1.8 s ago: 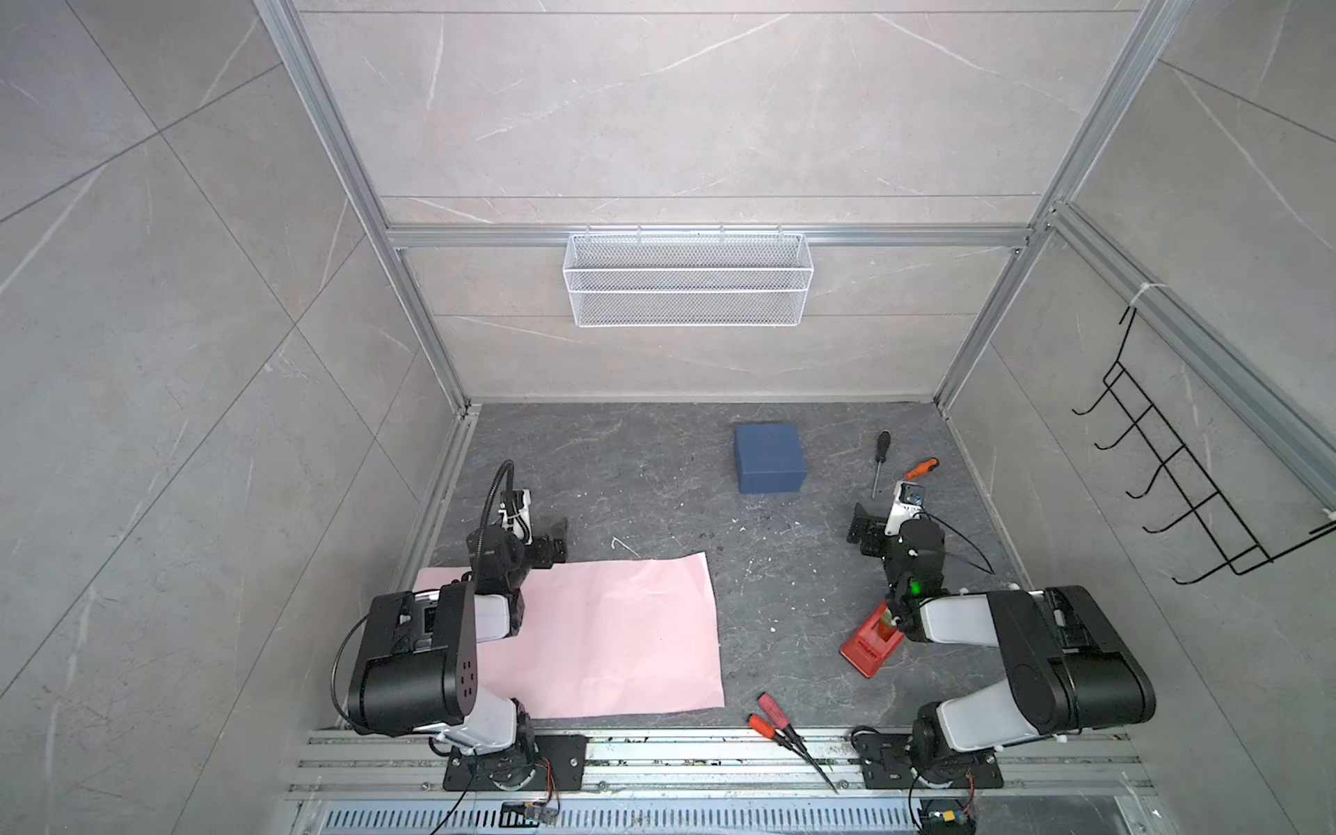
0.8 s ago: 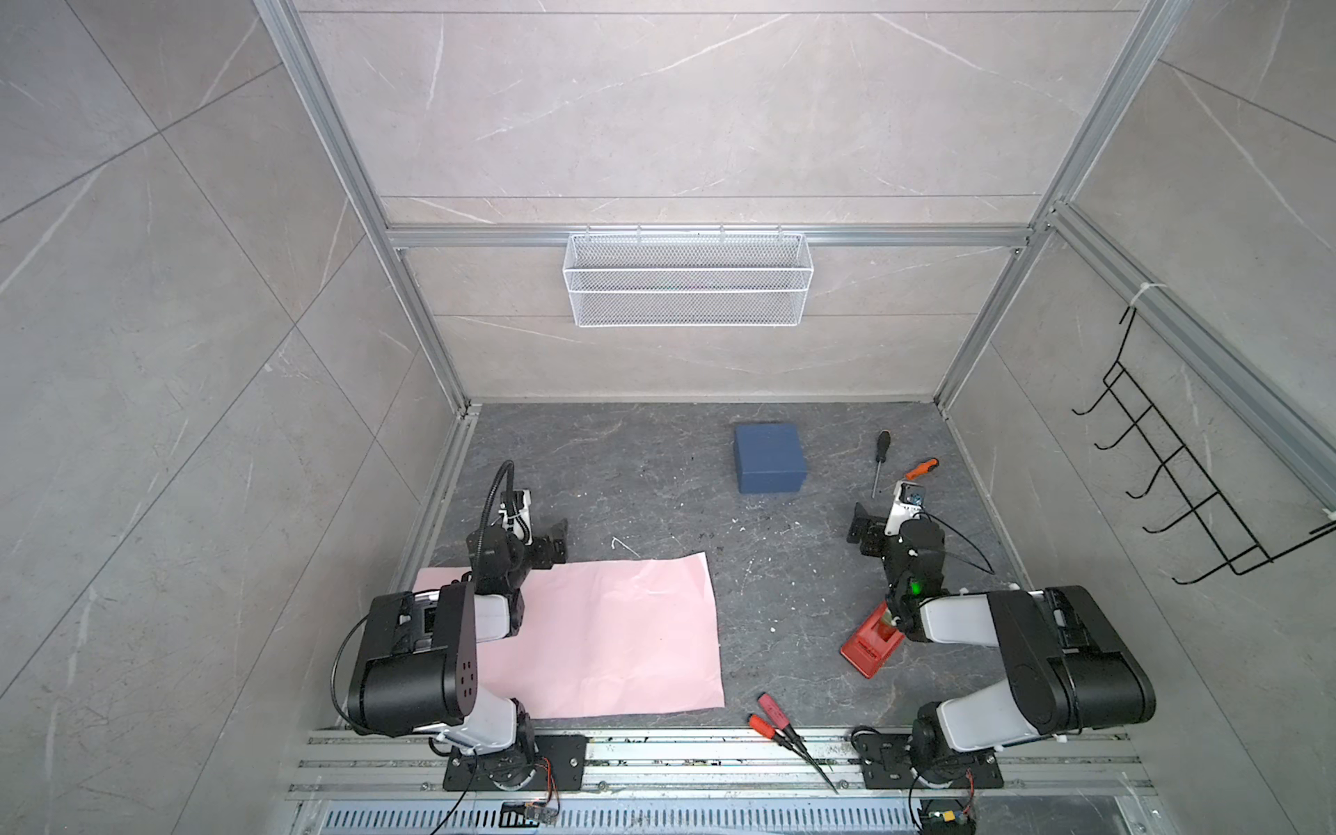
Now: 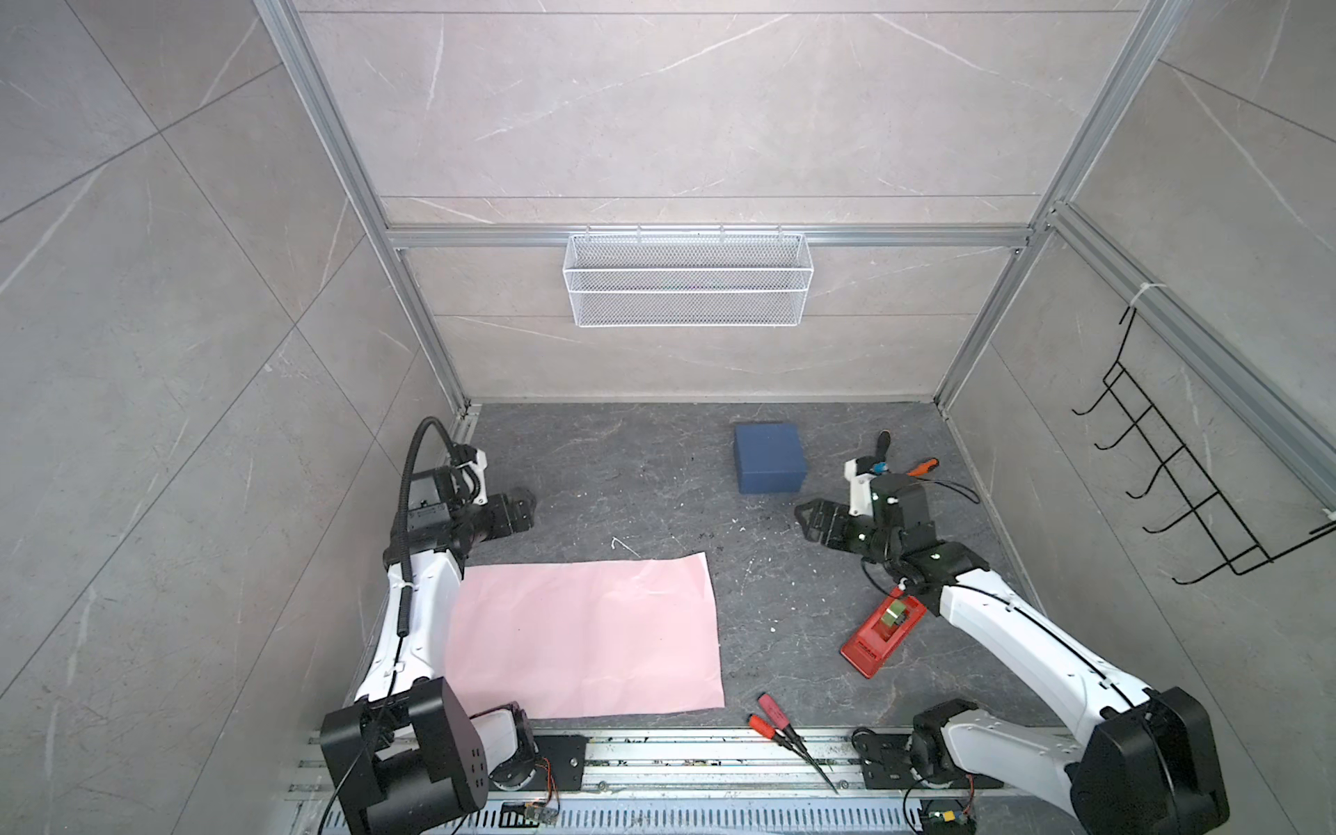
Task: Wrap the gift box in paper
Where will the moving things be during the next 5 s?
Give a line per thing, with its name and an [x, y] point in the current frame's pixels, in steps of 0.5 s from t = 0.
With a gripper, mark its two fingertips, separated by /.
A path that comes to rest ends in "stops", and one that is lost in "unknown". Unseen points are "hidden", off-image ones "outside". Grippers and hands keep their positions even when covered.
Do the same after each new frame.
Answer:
pink and purple wrapping paper: [568, 635] [568, 635] [568, 635] [598, 618] [650, 592] [685, 576] stops
robot's left gripper: [483, 512]/[533, 500] [485, 528]/[531, 512] [482, 526]/[528, 510] [480, 525]/[527, 509] [472, 516]/[519, 500] [473, 496]/[519, 483] [555, 443]/[596, 434] [678, 435]/[713, 423] [700, 455]/[734, 436] [726, 461]/[758, 442] [739, 465]/[760, 453]
robot's right gripper: [796, 511]/[830, 519] [714, 576]/[744, 575] [692, 570]/[711, 570] [709, 564]/[710, 564] [784, 518]/[785, 518] [814, 511]/[822, 512] [827, 478]/[852, 485] [806, 443]/[828, 457] [796, 449]/[815, 465] [793, 436]/[810, 451] [780, 448]/[795, 462]

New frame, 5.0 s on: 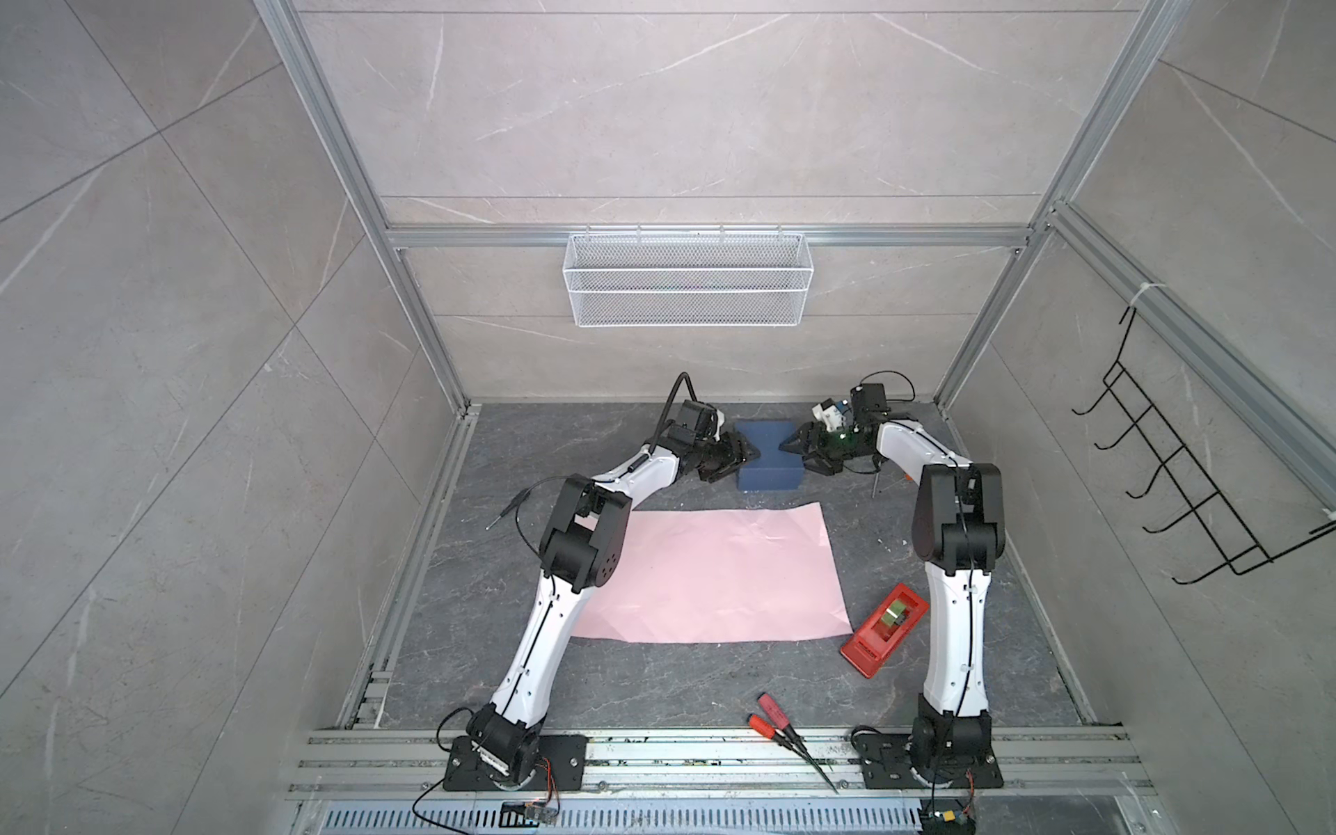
dark blue gift box: [768, 455] [758, 457] [737, 497] [718, 532] [709, 549] [699, 564] [692, 565] [687, 567] [682, 569] stops
robot's left gripper: [739, 465]/[760, 453] [729, 460]/[745, 450] [716, 470]/[732, 463] [681, 548]/[701, 543] [655, 566]/[686, 557] [634, 556]/[663, 542] [649, 564]/[673, 552] [652, 567]/[673, 556] [640, 572]/[661, 559] stops
robot's right gripper: [780, 448]/[795, 462] [769, 454]/[784, 467] [755, 469]/[772, 482] [727, 535]/[747, 543] [722, 563]/[744, 571] [711, 572]/[735, 580] [702, 564]/[728, 573] [697, 573]/[723, 580] stops

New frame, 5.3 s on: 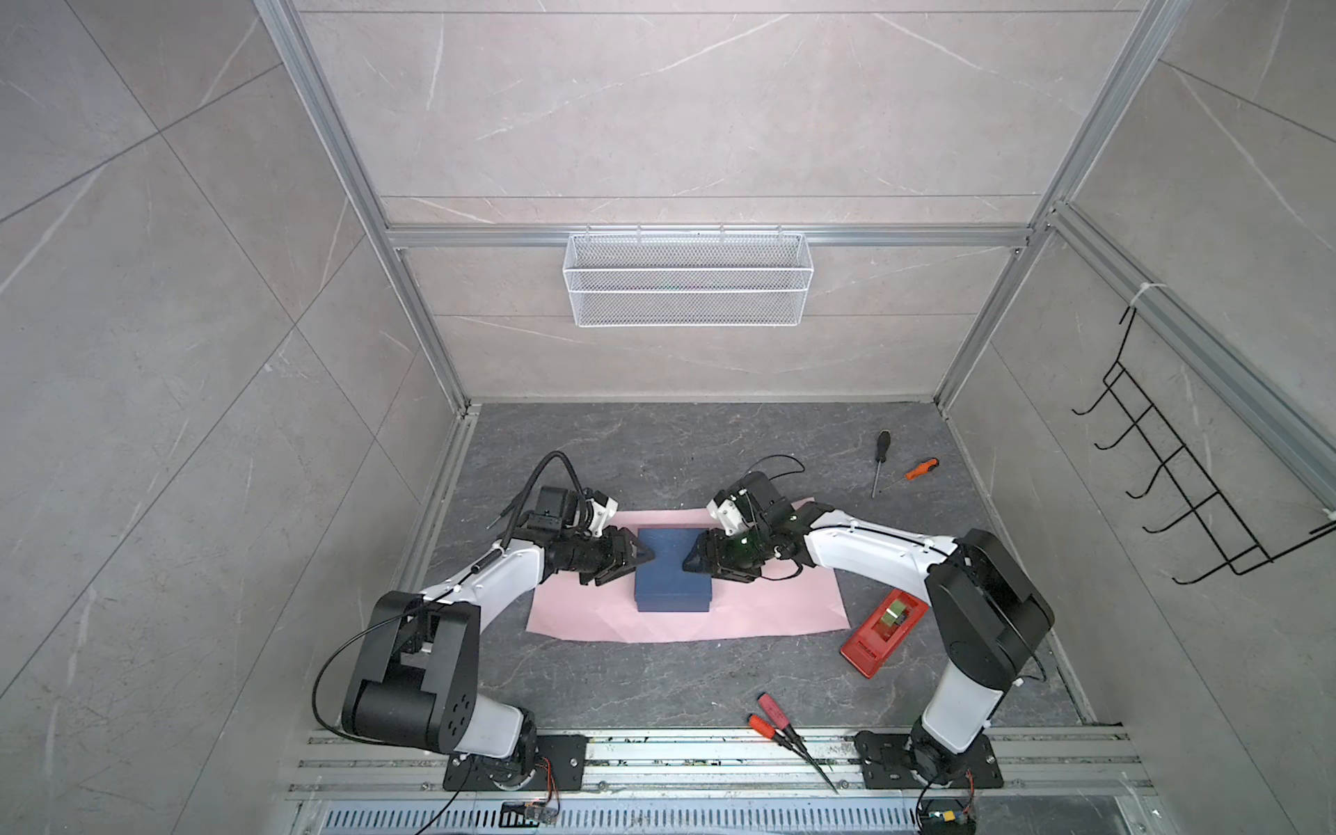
pink and purple wrapping paper: [689, 574] [687, 572] [687, 570] [687, 570] [687, 570] [687, 570] [687, 570] [686, 569] [670, 567] [649, 566] [643, 565]
robot's left gripper: [636, 566]/[653, 555] [634, 564]/[651, 553] [632, 562]/[650, 551] [630, 562]/[649, 549] [621, 562]/[646, 544] [624, 570]/[650, 552] [627, 573]/[653, 556] [626, 573]/[652, 556] [609, 536]/[633, 519] [620, 522]/[639, 509] [650, 525]/[665, 513]
robot's right gripper: [684, 567]/[709, 573] [681, 563]/[706, 570] [679, 559]/[705, 565] [687, 555]/[714, 561] [802, 536]/[830, 552] [827, 556]/[853, 574] [818, 573]/[835, 587] [822, 579]/[827, 583] [795, 563]/[796, 564] [700, 556]/[700, 556] [672, 562]/[673, 562]

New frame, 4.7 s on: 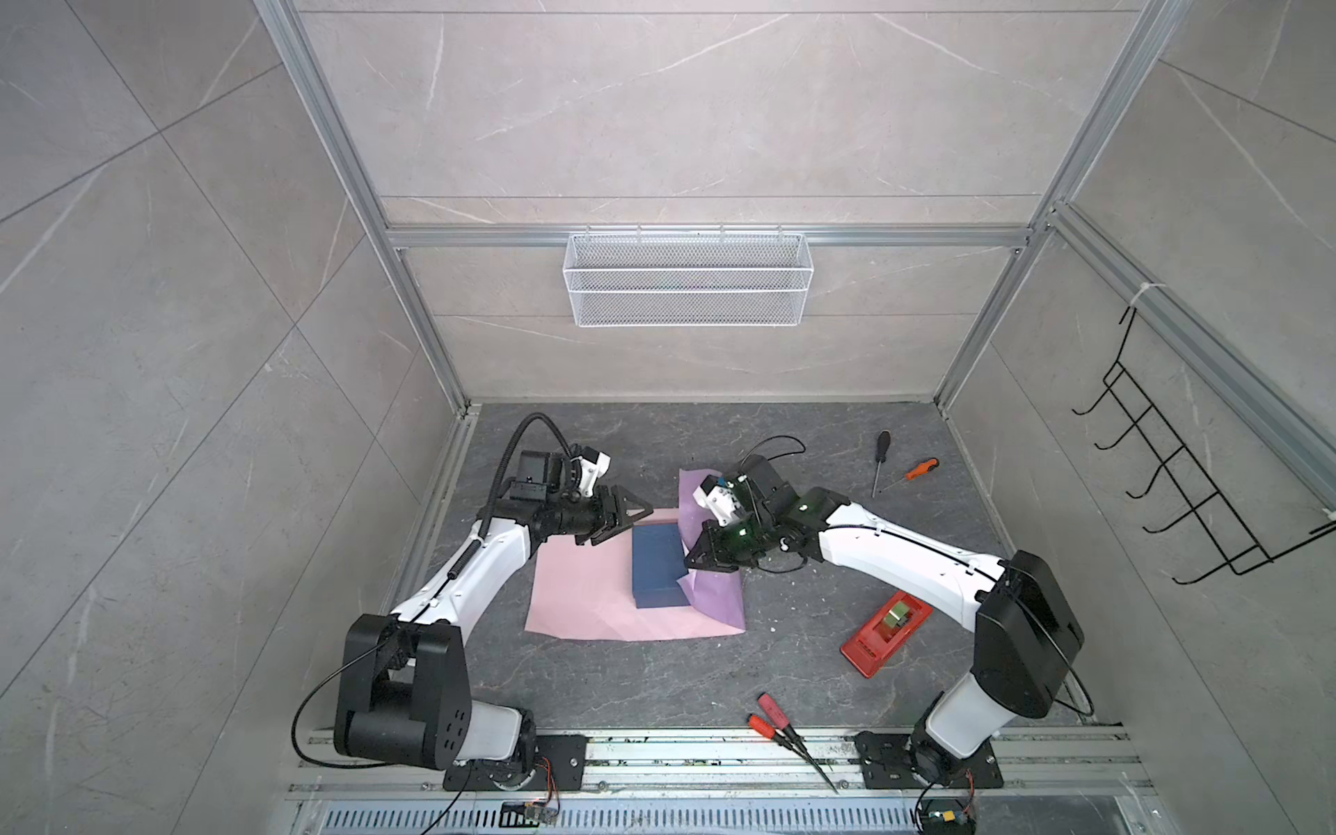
robot's left gripper: [632, 521]/[650, 508] [657, 525]/[669, 516] [655, 523]/[656, 522] [629, 534]/[630, 533] [622, 542]/[623, 542] [630, 550]/[631, 550] [645, 533]/[646, 533] [641, 532]/[645, 530] [614, 543]/[639, 523] [638, 559]/[655, 543] [652, 555]/[661, 547]
robot's right gripper: [686, 563]/[687, 563] [666, 562]/[667, 563] [658, 564]/[671, 564] [691, 520]/[720, 524] [685, 539]/[715, 544] [688, 563]/[713, 567] [712, 558]/[737, 565] stops

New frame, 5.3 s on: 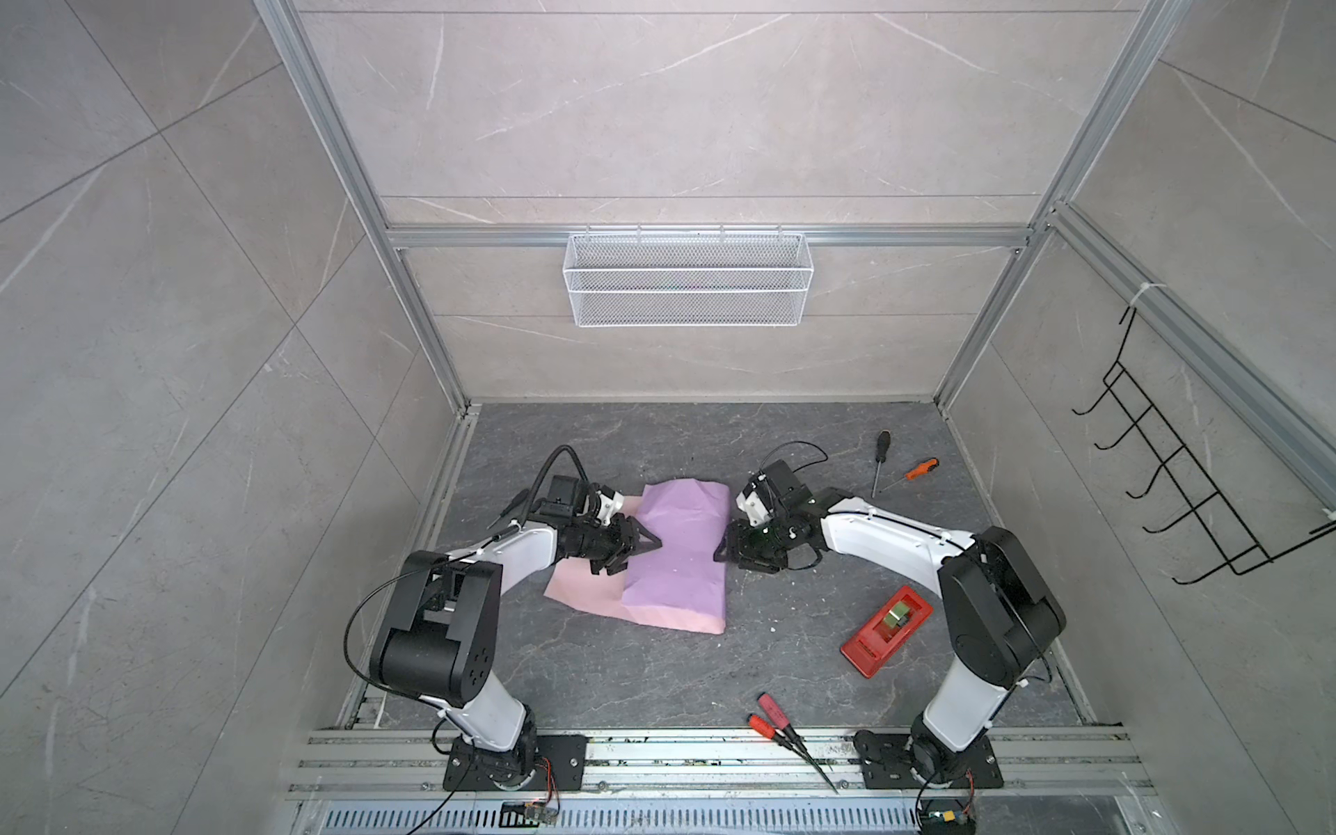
robot's right gripper: [716, 558]/[739, 564] [716, 558]/[739, 564] [716, 557]/[740, 564] [714, 546]/[735, 553] [687, 535]/[700, 540] [688, 552]/[701, 557] [677, 556]/[690, 562] [672, 560]/[683, 565] [648, 584]/[654, 585] [646, 559]/[647, 559] [647, 565]/[648, 566]

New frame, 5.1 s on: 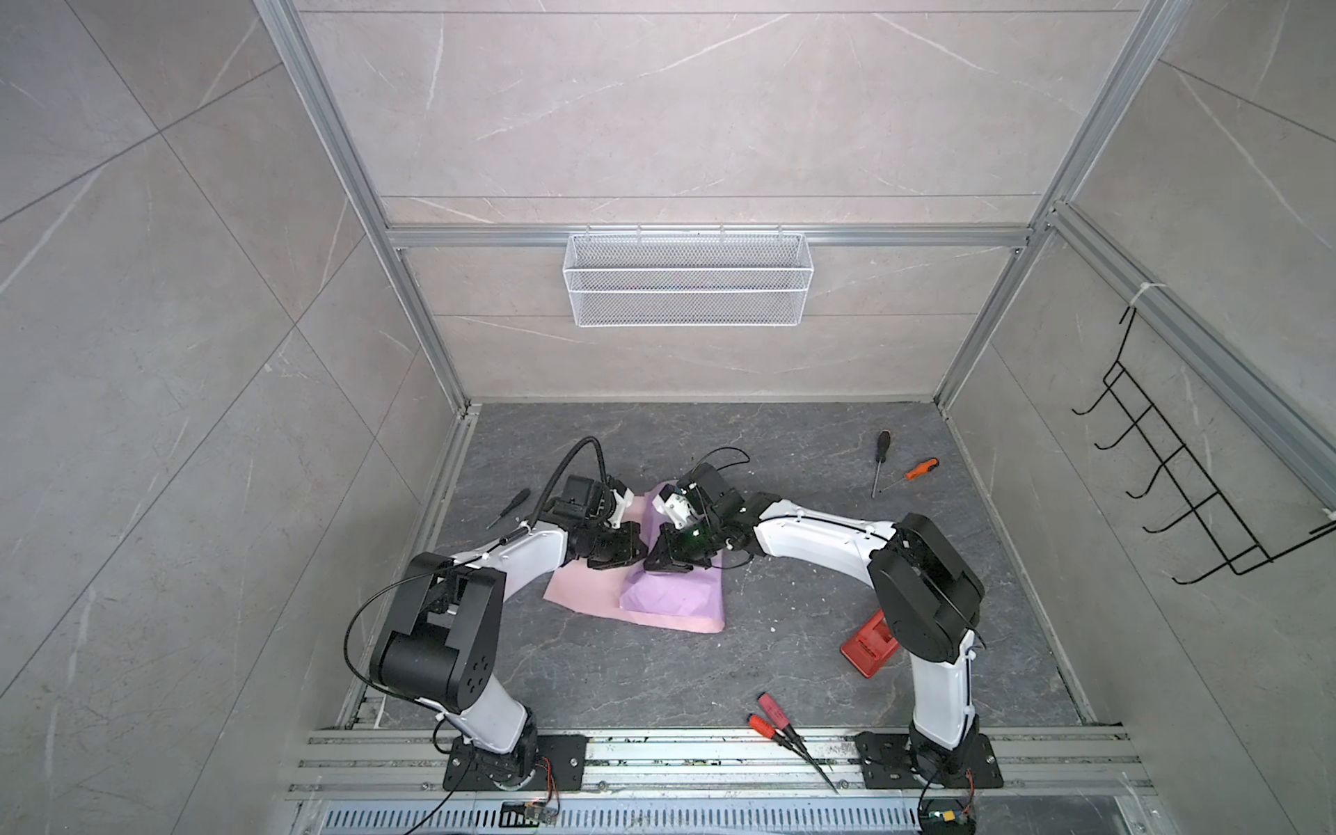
robot's left gripper: [645, 552]/[646, 551] [645, 552]/[646, 551] [645, 552]/[646, 551] [645, 552]/[646, 551] [645, 552]/[646, 551] [645, 552]/[646, 551] [607, 537]/[619, 533] [549, 533]/[573, 524] [537, 572]/[563, 559] [552, 582]/[574, 564] [560, 560]/[574, 543]
robot's right gripper: [646, 568]/[646, 568] [656, 601]/[657, 601] [713, 520]/[727, 525] [718, 543]/[734, 548] [713, 550]/[725, 554] stops

